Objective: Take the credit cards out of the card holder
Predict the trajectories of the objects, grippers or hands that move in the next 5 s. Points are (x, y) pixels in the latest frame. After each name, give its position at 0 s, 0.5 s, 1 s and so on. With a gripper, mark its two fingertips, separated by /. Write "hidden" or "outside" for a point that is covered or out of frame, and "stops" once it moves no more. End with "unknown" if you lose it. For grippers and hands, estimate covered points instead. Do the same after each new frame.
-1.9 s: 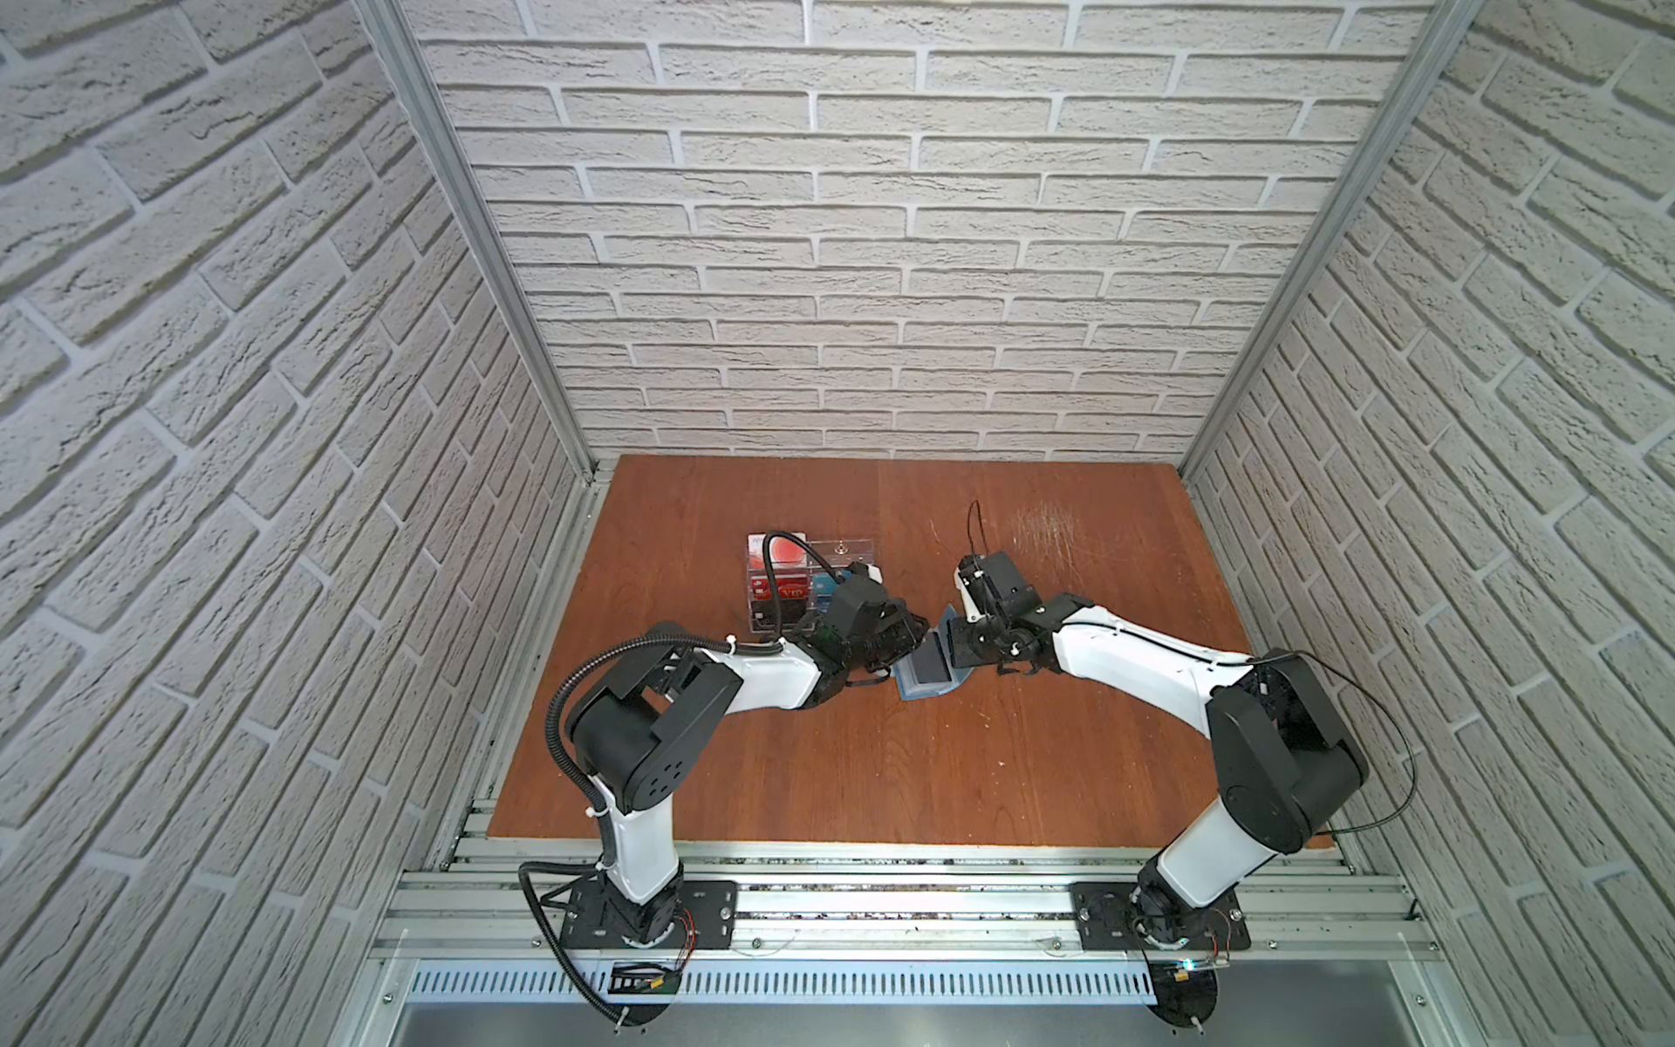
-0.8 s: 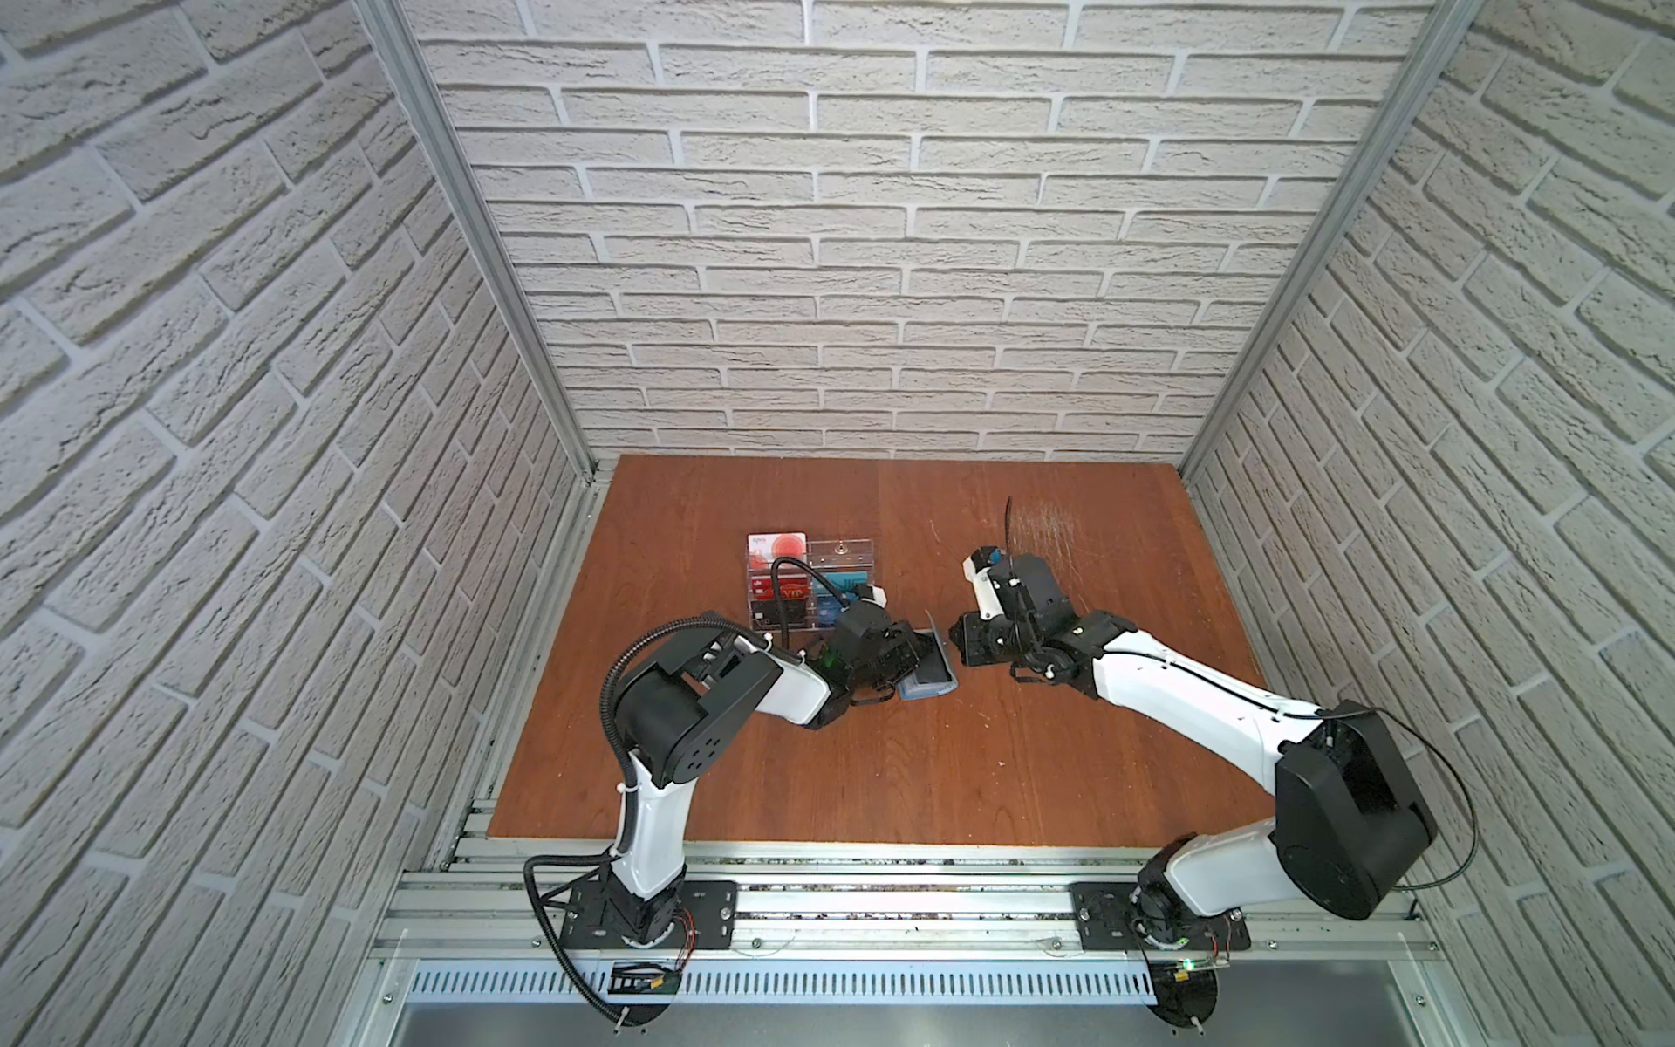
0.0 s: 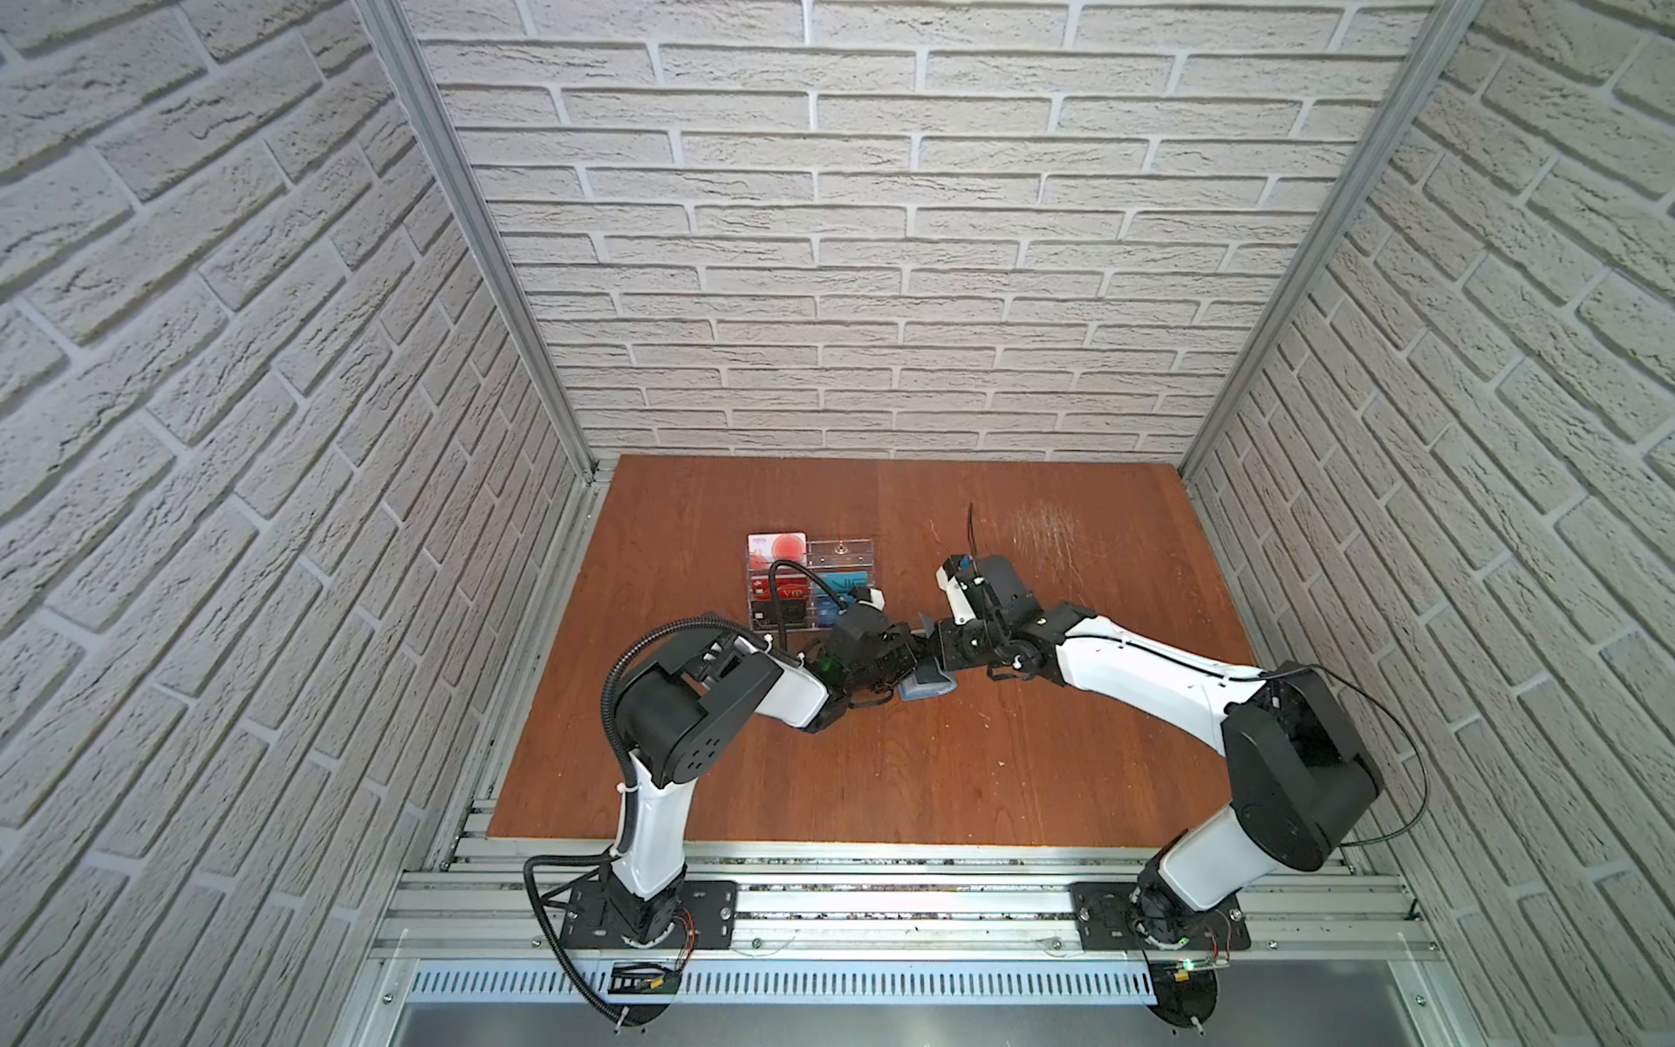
robot's left gripper: (930, 645)/(931, 644) (929, 645)/(929, 645) (927, 645)/(927, 645) (926, 646)/(926, 646) (927, 645)/(927, 645) (922, 646)/(922, 646) (917, 648)/(917, 648) (892, 650)/(893, 649) (871, 662)/(872, 662) stops
robot's right gripper: (927, 642)/(939, 640) (947, 640)/(957, 639) (979, 640)/(986, 638) (983, 644)/(993, 642) (976, 643)/(986, 639) (968, 646)/(974, 644) (943, 656)/(949, 655) (929, 656)/(936, 655) (927, 656)/(935, 657) (916, 653)/(924, 654) (912, 652)/(920, 654)

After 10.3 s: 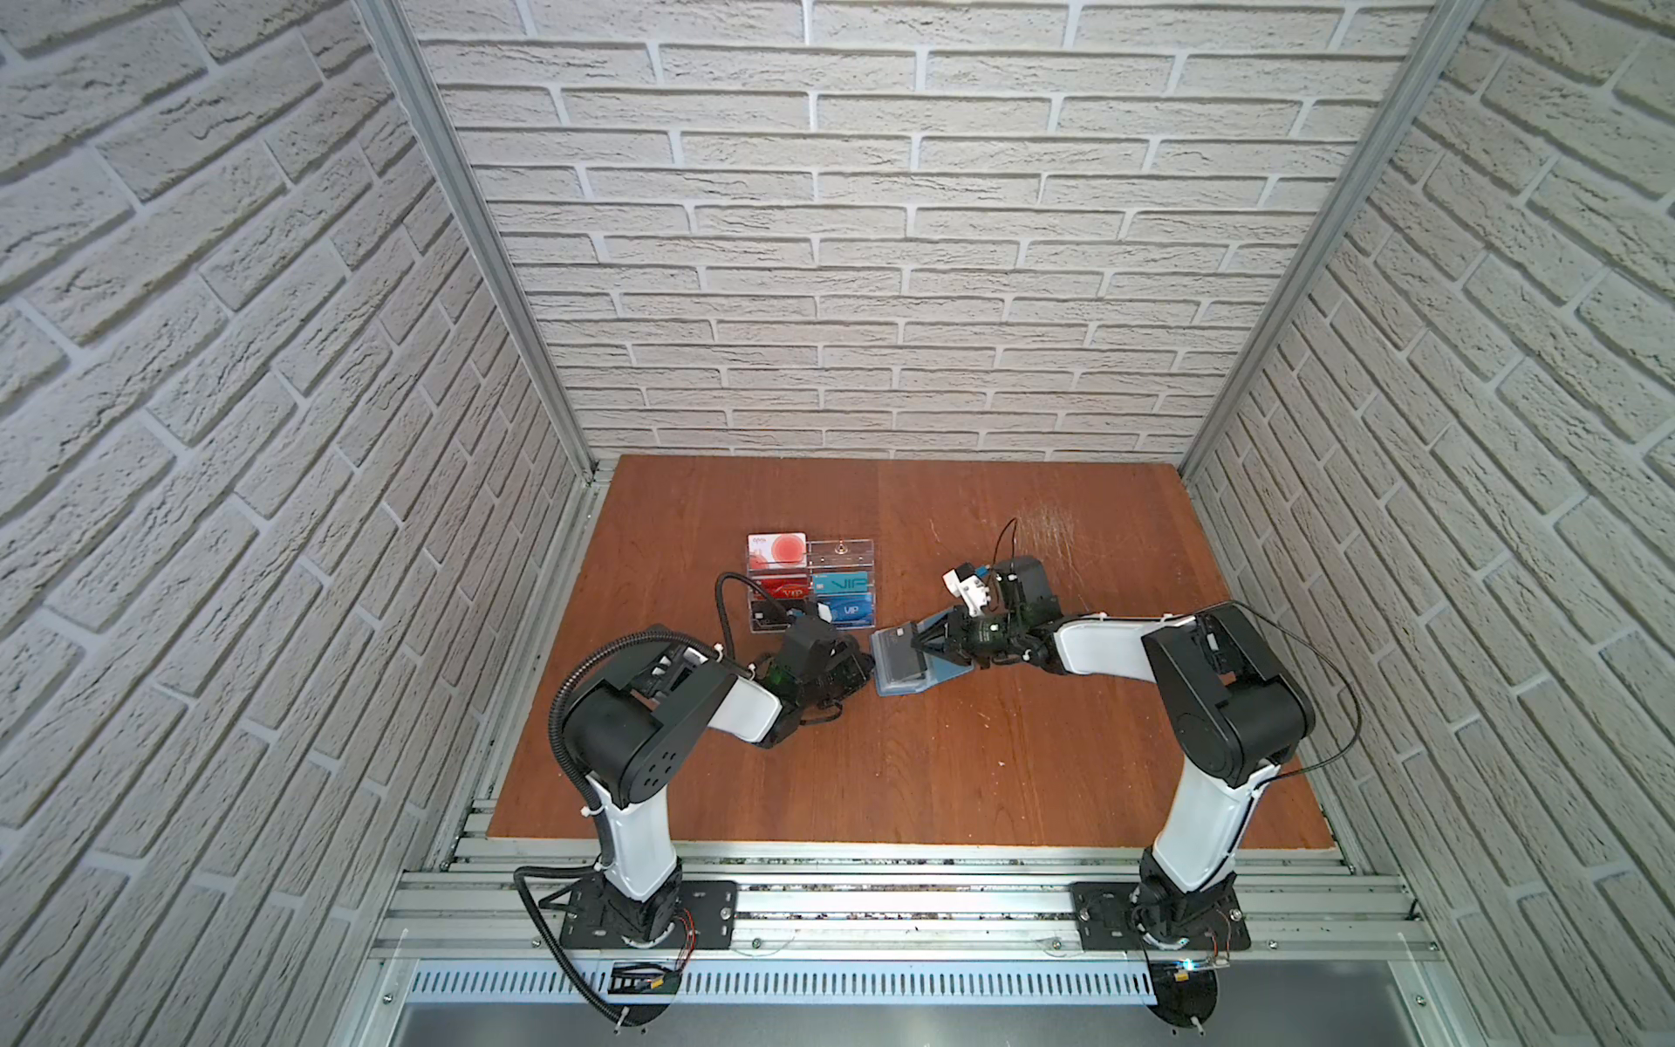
black credit card: (903, 654) (905, 652) (912, 650) (922, 647) (929, 644) (936, 642) (938, 640) (933, 615) (904, 574) (855, 562) (816, 574)
robot's left gripper: (875, 663)/(875, 663) (875, 663)/(875, 663) (876, 664)/(876, 664) (876, 664)/(876, 664) (876, 664)/(876, 664) (875, 665)/(875, 665) (865, 667)/(875, 660) (835, 639)/(871, 620) (786, 628)/(834, 604) (748, 641)/(793, 613) (722, 667)/(753, 629)
robot's right gripper: (912, 639)/(914, 640) (917, 639)/(918, 640) (923, 637)/(924, 638) (929, 635)/(931, 636) (939, 629)/(939, 630) (947, 628)/(947, 628) (951, 628)/(951, 629) (941, 627)/(941, 627) (917, 542)/(917, 541) (870, 539)/(870, 538) (803, 586)/(803, 585)

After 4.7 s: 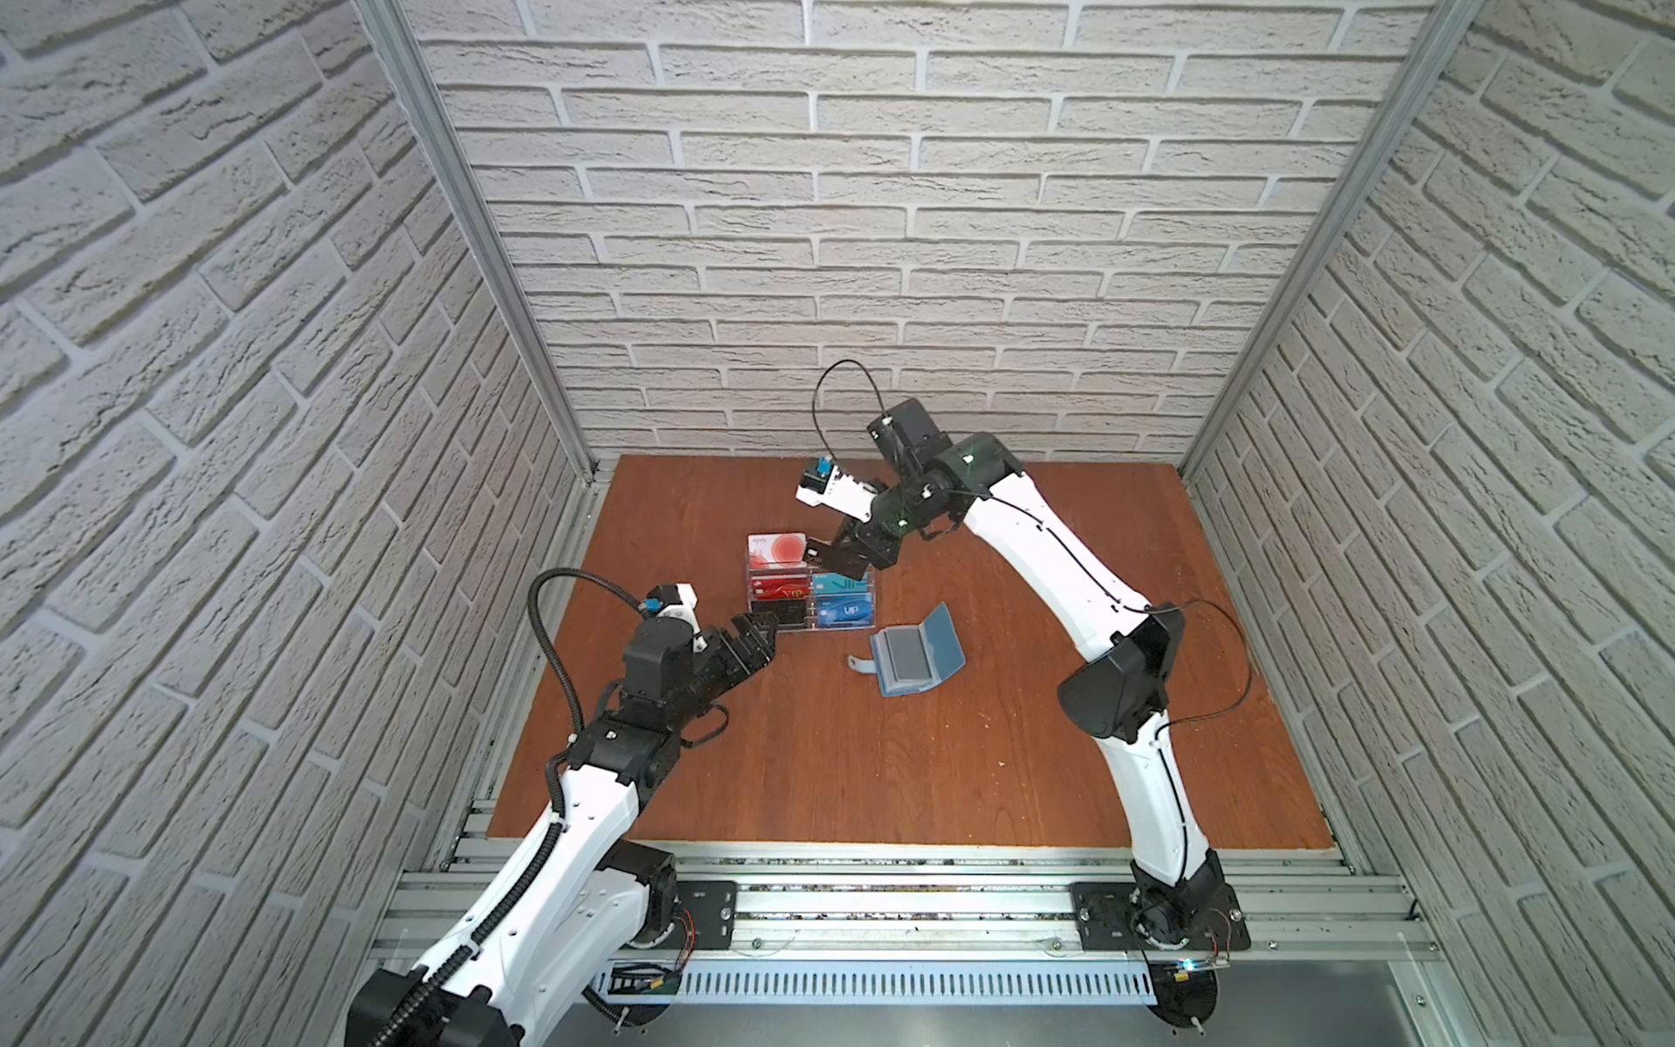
black credit card: (835, 558) (803, 586) (784, 600) stops
robot's left gripper: (733, 648)/(774, 616) (725, 670)/(753, 630) stops
robot's right gripper: (837, 545)/(837, 545) (795, 596)/(795, 596) (777, 589)/(777, 588) (771, 582)/(771, 582) (770, 596)/(770, 595) (773, 593)/(773, 593) (776, 597)/(776, 596) (773, 599)/(773, 597) (769, 599)/(769, 598) stops

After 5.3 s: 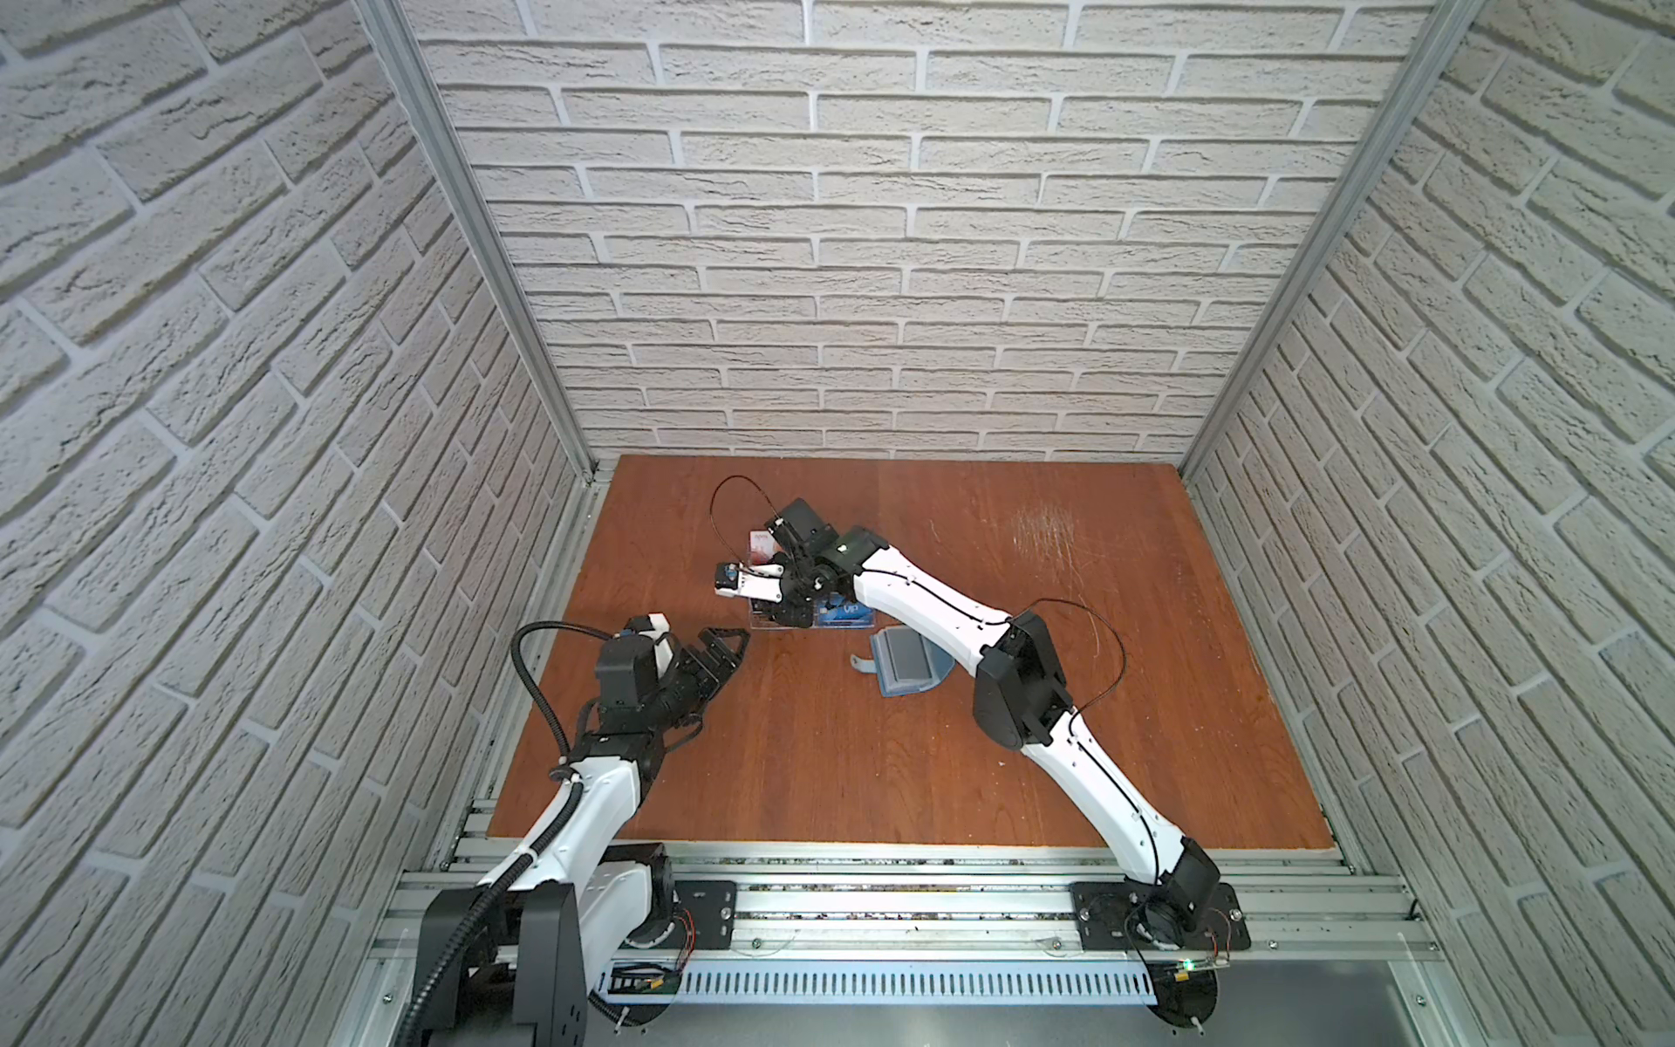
robot's left gripper: (720, 675)/(745, 634) (712, 650)/(740, 609) (721, 588)/(750, 551) (742, 579)/(772, 547) (754, 582)/(783, 553) (752, 608)/(781, 577) (746, 602)/(777, 573) (726, 644)/(759, 612) (735, 674)/(761, 637) stops
robot's right gripper: (760, 603)/(760, 601) (803, 555)/(836, 509) (852, 526)/(897, 514) (839, 541)/(880, 535) (828, 559)/(868, 552) (822, 575)/(863, 567) (824, 589)/(866, 580) (812, 622)/(860, 590) (798, 653)/(847, 616) (799, 635)/(852, 605) (787, 619)/(841, 593)

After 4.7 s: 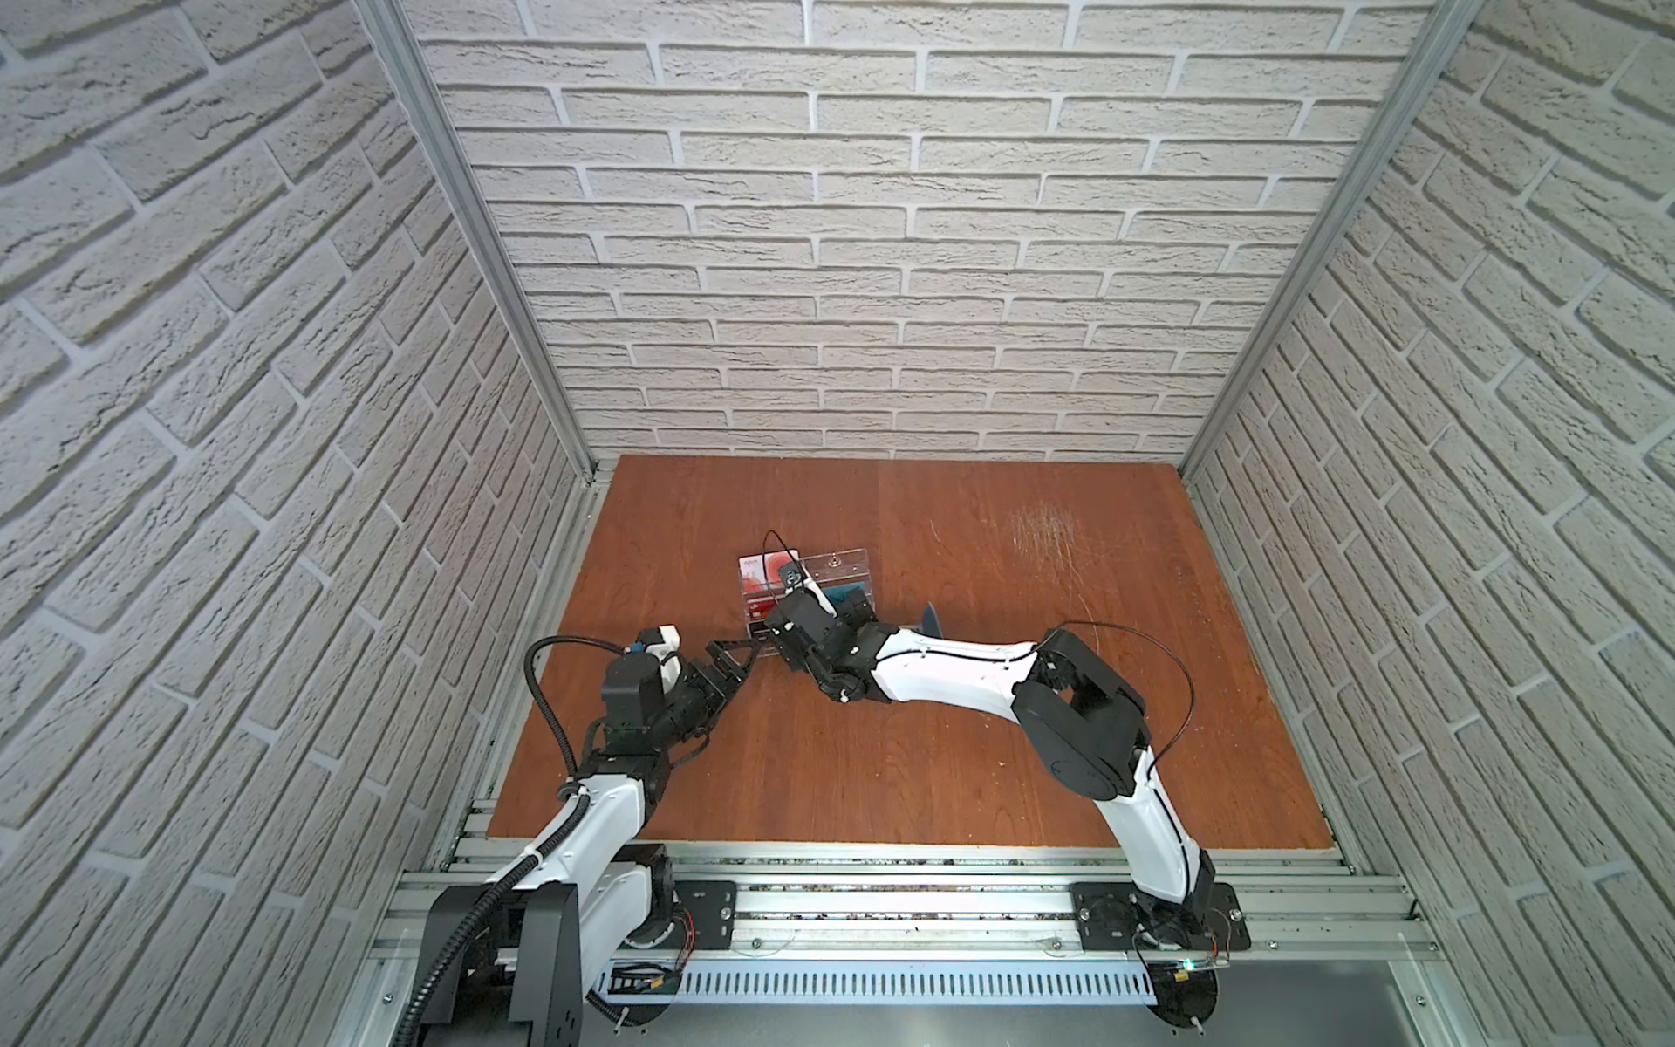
robot's left gripper: (735, 683)/(756, 645) (735, 687)/(756, 649) (735, 687)/(756, 649) (759, 693)/(786, 660) (825, 647)/(857, 615) (875, 626)/(900, 591) (867, 642)/(891, 605) (860, 656)/(885, 619) stops
robot's right gripper: (791, 624)/(846, 596) (786, 615)/(841, 590) (794, 619)/(848, 593) (846, 593)/(912, 573) (926, 626)/(989, 606) (912, 639)/(966, 622) (898, 655)/(942, 640) stops

